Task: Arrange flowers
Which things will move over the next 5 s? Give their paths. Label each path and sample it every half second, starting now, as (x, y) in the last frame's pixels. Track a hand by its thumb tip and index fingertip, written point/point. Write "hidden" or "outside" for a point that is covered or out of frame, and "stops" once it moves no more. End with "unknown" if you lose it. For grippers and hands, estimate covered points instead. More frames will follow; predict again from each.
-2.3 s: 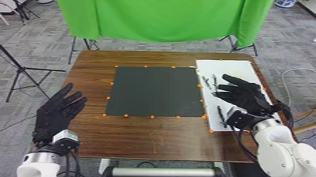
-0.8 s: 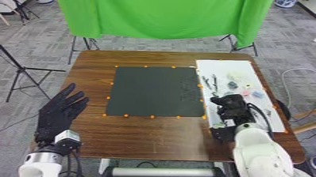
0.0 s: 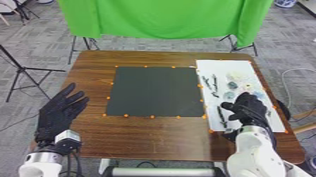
left black-gloved robot hand: (72, 114)/(86, 105) (73, 113)/(87, 104) (74, 113)/(88, 105) (75, 113)/(89, 104) (75, 112)/(89, 104) (75, 112)/(89, 103) (74, 112)/(89, 103) (74, 112)/(88, 103) (72, 111)/(86, 102) (67, 109)/(82, 100) (63, 107)/(77, 98)
right black-gloved robot hand: (222, 105)/(236, 100) (221, 113)/(236, 107) (219, 119)/(231, 110) (217, 122)/(227, 112) (216, 122)/(223, 112) (216, 121)/(222, 112) (218, 119)/(224, 111) (220, 118)/(226, 110) (209, 111)/(215, 103) (179, 99)/(183, 89) (150, 86)/(151, 76)

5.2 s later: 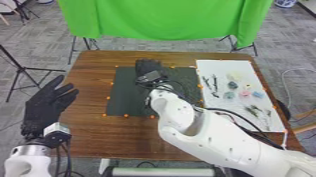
left black-gloved robot hand: (61, 107)/(76, 97) (72, 97)/(86, 88) (74, 95)/(88, 84) (67, 98)/(81, 88) (57, 111)/(71, 101) (60, 111)/(74, 101) (61, 111)/(75, 101) (59, 113)/(73, 103) (58, 115)/(72, 105) (56, 117)/(70, 108) (56, 118)/(70, 108)
right black-gloved robot hand: (138, 81)/(138, 70) (129, 95)/(131, 85) (127, 99)/(129, 90) (126, 98)/(130, 89) (129, 104)/(134, 96) (135, 108)/(137, 100) (132, 109)/(136, 99) (135, 104)/(139, 95) (156, 100)/(162, 91) (203, 94)/(214, 86) (236, 100)/(249, 91)

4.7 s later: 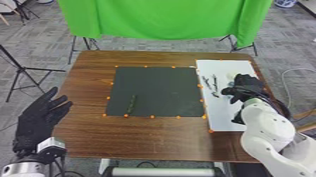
branching sprig with pale buds: hidden (259, 116) (259, 116) (259, 116) (263, 109) (240, 94) (187, 83) (159, 88) (153, 99) (150, 101) (148, 103)
left black-gloved robot hand: (55, 118)/(69, 109) (57, 118)/(71, 108) (58, 117)/(72, 108) (59, 117)/(73, 108) (59, 117)/(73, 108) (57, 117)/(71, 108) (57, 115)/(71, 106) (60, 112)/(74, 102) (62, 108)/(76, 99) stops
right black-gloved robot hand: (222, 92)/(236, 84) (245, 105)/(259, 96) (252, 114)/(262, 106) (255, 120)/(263, 113) (258, 117)/(266, 110) (237, 102)/(243, 95) (187, 91)/(191, 82) (160, 94)/(162, 86) (151, 104)/(153, 96) (149, 106)/(151, 98) (149, 101)/(152, 90)

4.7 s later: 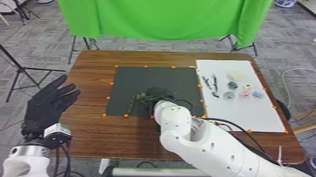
left black-gloved robot hand: (63, 108)/(78, 98) (64, 111)/(78, 101) (66, 111)/(80, 102) (69, 111)/(83, 102) (70, 109)/(85, 100) (71, 109)/(86, 100) (71, 109)/(86, 100) (71, 109)/(86, 100) (71, 109)/(86, 100) (71, 111)/(85, 102) (70, 112)/(84, 103)
right black-gloved robot hand: (148, 106)/(150, 98) (150, 98)/(153, 85) (184, 90)/(191, 80) (205, 85)/(214, 77) (208, 88)/(215, 80) (205, 88)/(212, 81) (205, 87)/(212, 81) (207, 86)/(211, 80) (208, 86)/(212, 80) (206, 83)/(211, 76) (198, 86)/(203, 79)

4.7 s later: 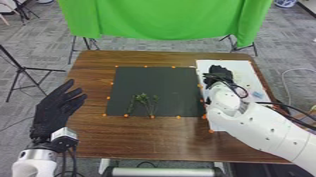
left black-gloved robot hand: (70, 111)/(84, 102) (69, 112)/(83, 103) (69, 113)/(83, 104) (68, 114)/(82, 105) (68, 114)/(82, 105) (68, 114)/(82, 105) (67, 114)/(81, 106) (67, 114)/(81, 105) (67, 114)/(81, 105) (68, 114)/(82, 105) (64, 115)/(78, 106)
right black-gloved robot hand: (204, 82)/(210, 74) (194, 89)/(199, 82) (184, 97)/(188, 89) (174, 105)/(177, 97) (175, 105)/(178, 96) (177, 102)/(182, 91) (190, 87)/(198, 77) (221, 83)/(228, 76) (223, 90)/(229, 82) (224, 96)/(229, 89) (218, 94)/(223, 86)

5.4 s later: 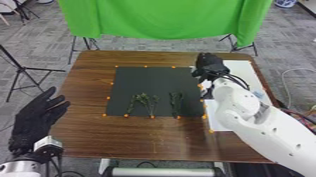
pale teal flower: (196, 70) (129, 75) (114, 96) hidden hidden hidden (125, 105) stops
left black-gloved robot hand: (53, 119)/(67, 109) (52, 117)/(66, 107) (58, 107)/(72, 97) (63, 102)/(77, 92) (66, 100)/(80, 90) (66, 100)/(80, 90) (66, 100)/(80, 90) (62, 106)/(76, 96) (57, 114)/(71, 104) (57, 116)/(70, 106) (59, 117)/(73, 107)
right black-gloved robot hand: (193, 74)/(197, 65) (127, 79)/(127, 70) (112, 99)/(111, 89) (119, 100)/(119, 91) (121, 103)/(122, 94) (122, 104)/(123, 94) (119, 104)/(123, 93) (116, 102)/(119, 88) (146, 74)/(155, 59) (201, 70)/(211, 60) (232, 85)/(243, 77)

